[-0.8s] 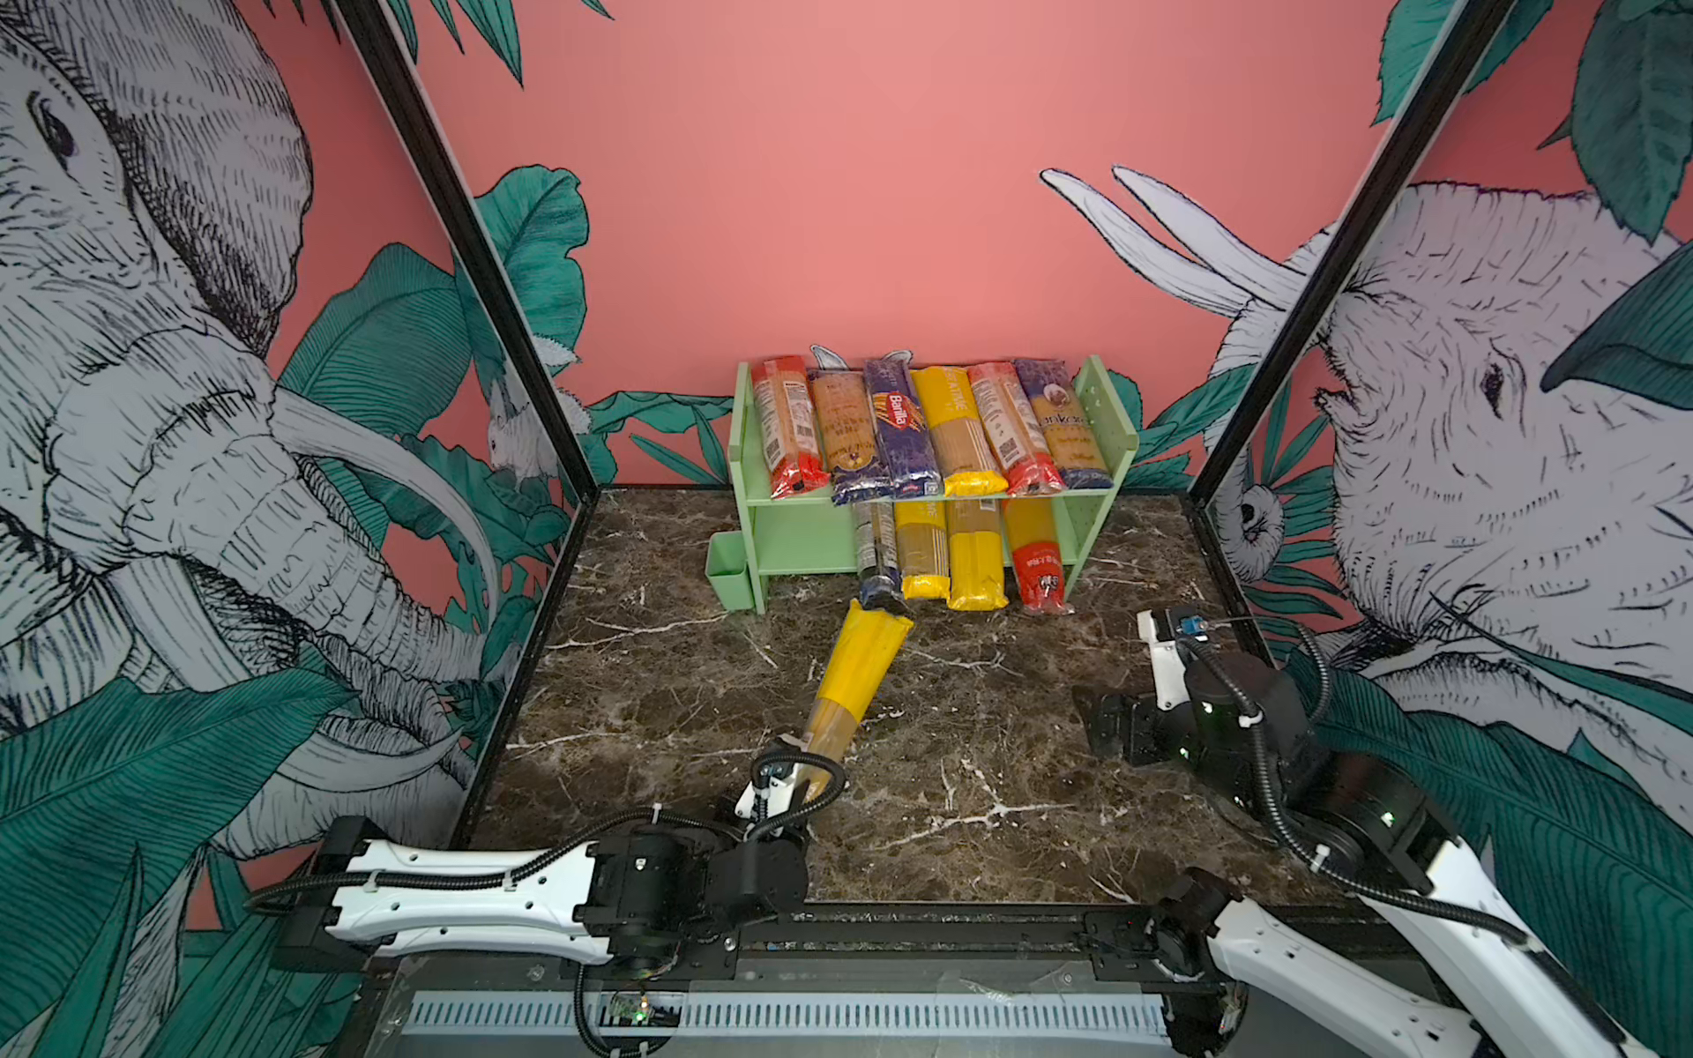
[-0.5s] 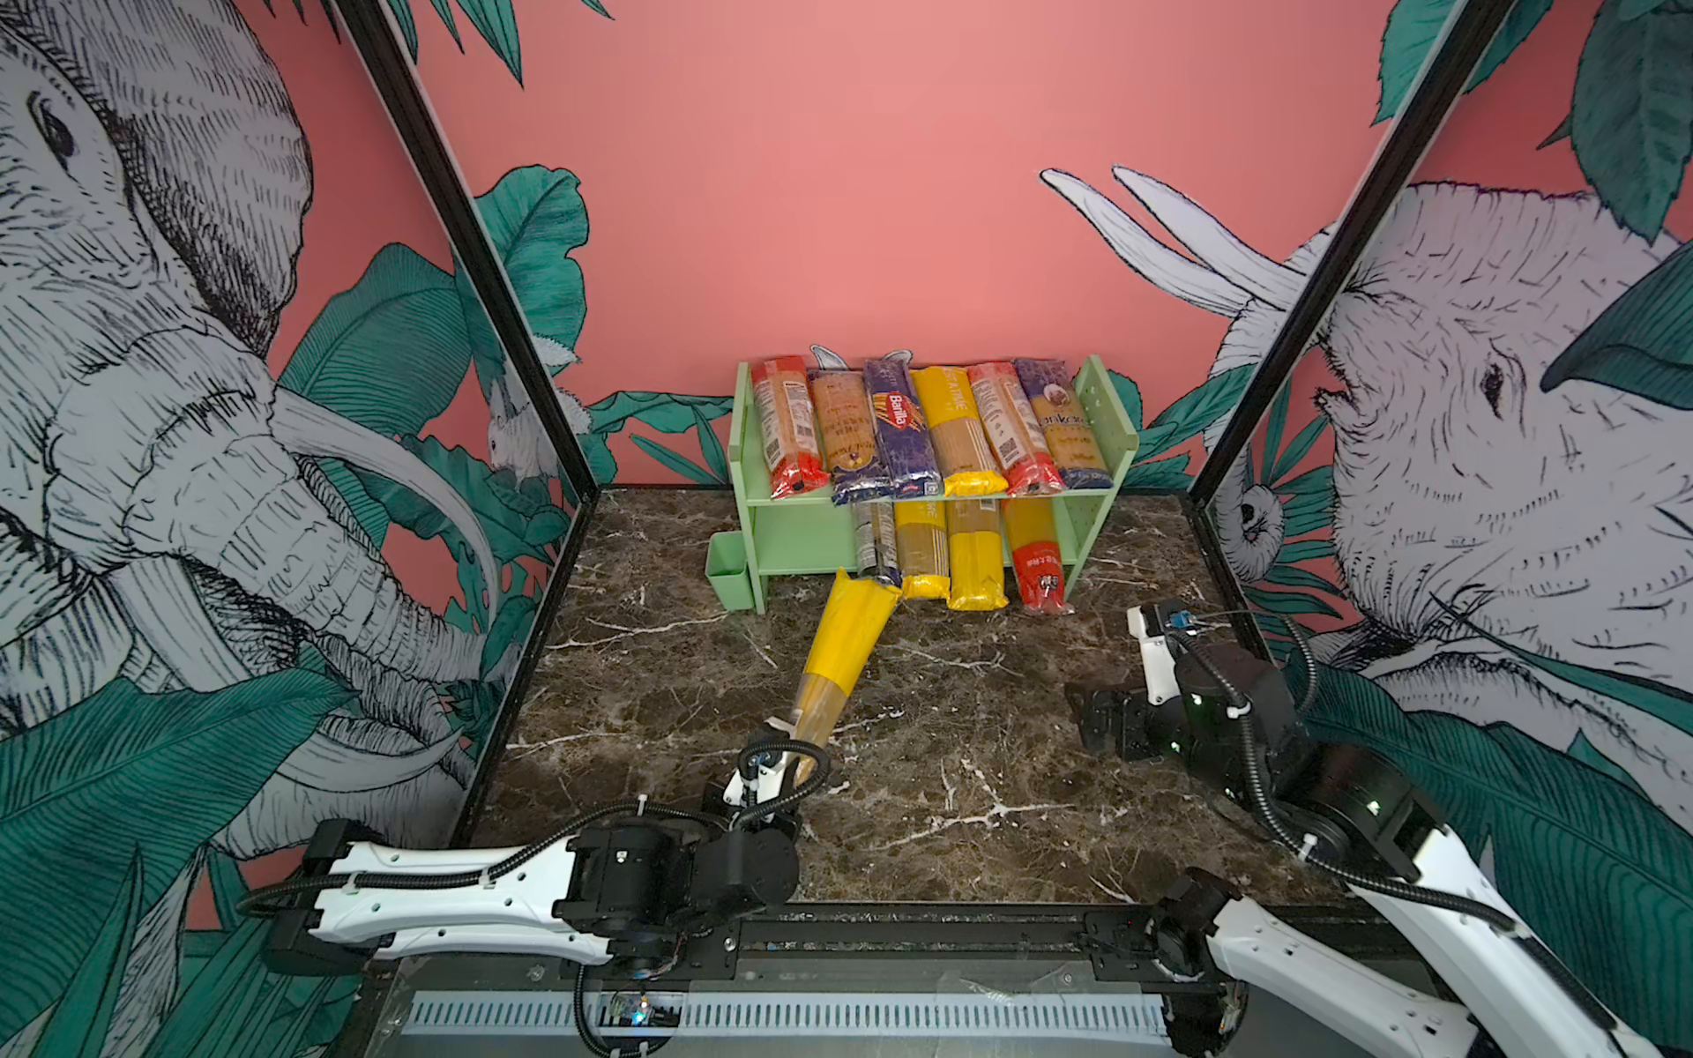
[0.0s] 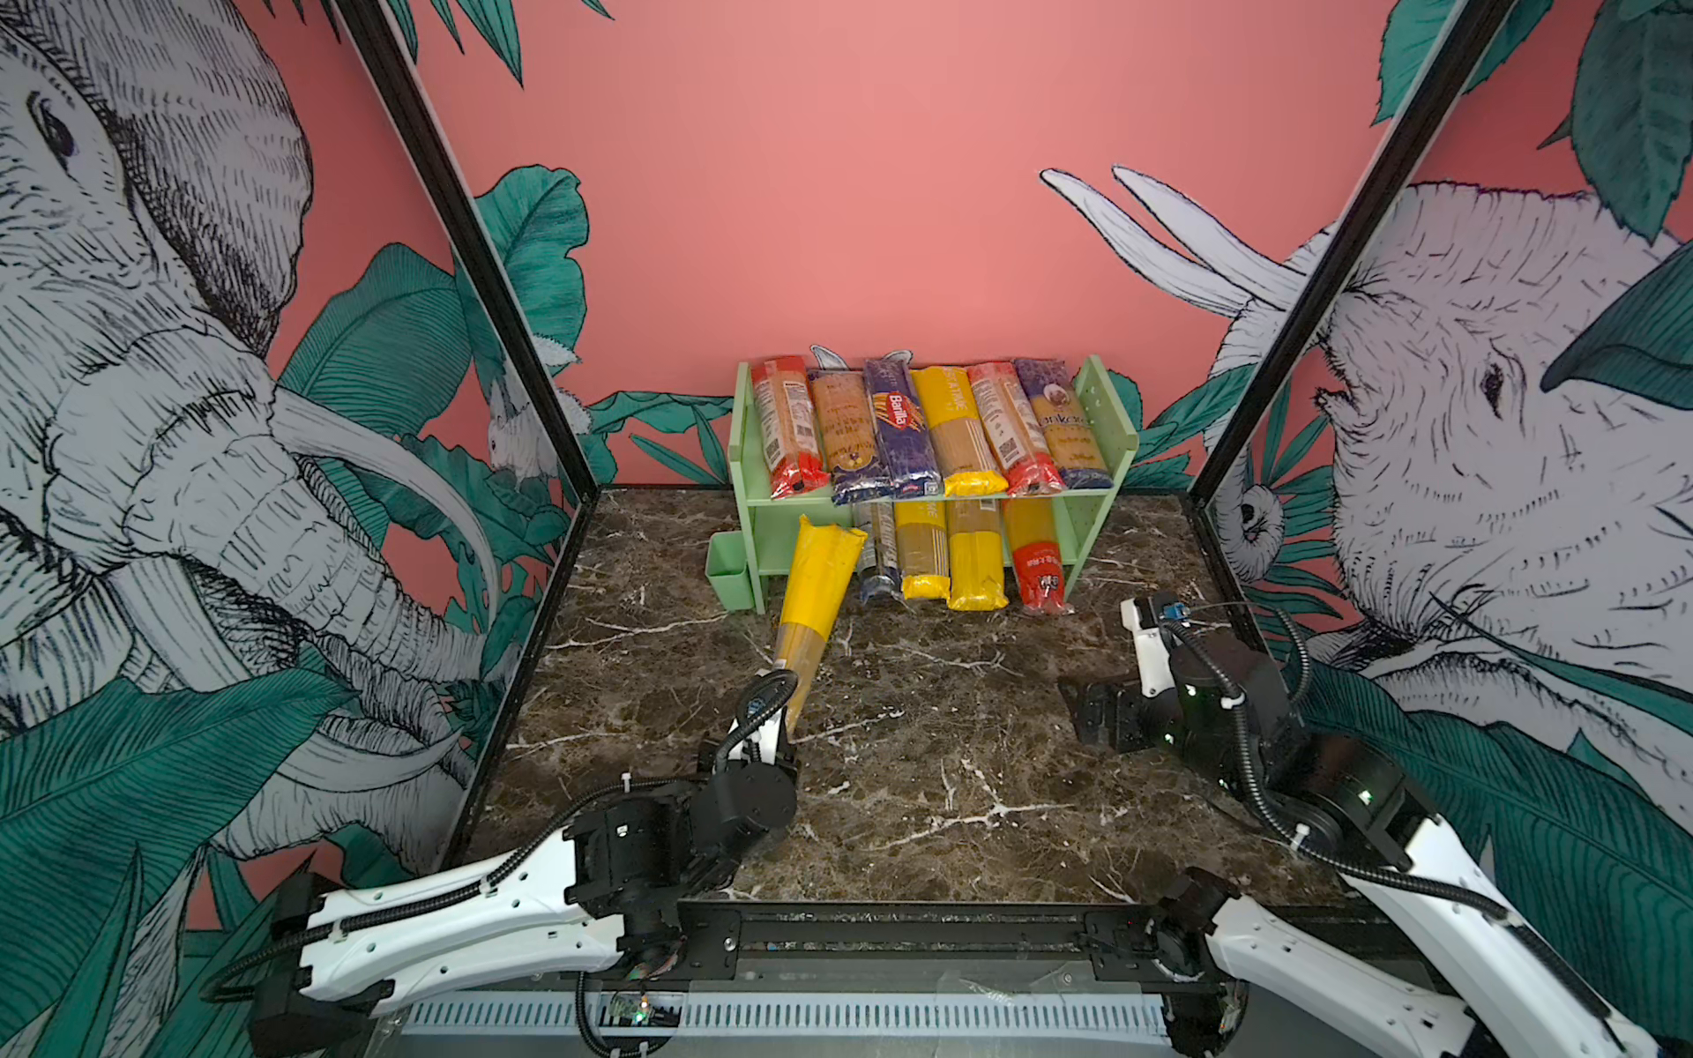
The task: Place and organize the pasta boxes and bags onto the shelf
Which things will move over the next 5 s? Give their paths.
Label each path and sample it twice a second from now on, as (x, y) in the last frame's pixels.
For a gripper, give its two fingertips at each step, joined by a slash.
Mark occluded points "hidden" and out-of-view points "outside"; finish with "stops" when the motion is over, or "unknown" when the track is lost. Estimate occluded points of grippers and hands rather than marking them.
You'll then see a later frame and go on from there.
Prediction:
yellow spaghetti bag: (807, 624) (804, 583) (805, 546) (819, 538) stops
robot's left gripper: (773, 705)/(783, 708) (778, 677)/(788, 679) (788, 611)/(796, 612) (814, 567)/(823, 567) (802, 550)/(836, 550) (779, 564)/(849, 568) (719, 652)/(792, 661) (681, 657)/(750, 658) (660, 622)/(726, 616) (619, 628)/(686, 619) (633, 630)/(697, 627)
robot's right gripper: (1060, 680)/(1132, 669) (1063, 679)/(1136, 668) (1067, 678)/(1141, 665) (1063, 679)/(1138, 664) (1062, 674)/(1137, 660) (1061, 685)/(1136, 673) (1059, 714)/(1132, 704) (1122, 703)/(1195, 724) (1142, 662)/(1211, 682) (1127, 632)/(1193, 649) (1098, 630)/(1162, 636)

